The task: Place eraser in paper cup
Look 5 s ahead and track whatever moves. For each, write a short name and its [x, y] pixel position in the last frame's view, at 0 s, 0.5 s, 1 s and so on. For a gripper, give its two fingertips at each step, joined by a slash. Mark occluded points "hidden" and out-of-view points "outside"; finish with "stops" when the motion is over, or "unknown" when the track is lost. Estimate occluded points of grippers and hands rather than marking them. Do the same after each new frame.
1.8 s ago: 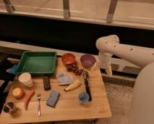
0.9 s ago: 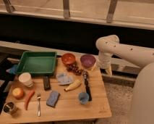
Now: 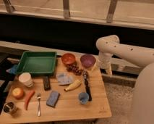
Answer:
robot's right gripper: [94, 73]/[111, 77] [87, 70]/[104, 71] [71, 66]/[88, 66] [61, 67]/[78, 66] [60, 67]/[77, 66] [48, 70]/[65, 68] [37, 77]/[54, 73] [33, 80]/[50, 74] [34, 80]/[51, 76] [36, 83]/[52, 80] [38, 84]/[54, 80]

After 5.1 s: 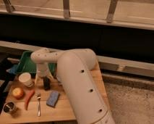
black eraser: [47, 83] [47, 83] [47, 83] [47, 83] [46, 83] [46, 83] [48, 81] [46, 76] [37, 72] [27, 71] [25, 71]
robot's right gripper: [39, 84]/[54, 80] [40, 83]/[55, 80] [41, 81]/[56, 78] [40, 81]/[54, 78] [40, 82]/[51, 80] [46, 80]/[48, 80] [49, 78]/[50, 77] [48, 73]/[49, 73] [37, 68]/[38, 68] [26, 66]/[27, 66] [24, 67]/[25, 66]

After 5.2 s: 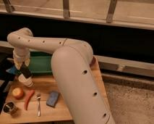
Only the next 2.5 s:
black eraser: [26, 71] [25, 71] [24, 71] [23, 72] [23, 74] [25, 79]
robot's right gripper: [25, 67]/[26, 66] [24, 66]/[25, 66] [23, 66]/[24, 65] [19, 68]/[28, 65] [16, 70]/[30, 66] [17, 71]/[30, 67]

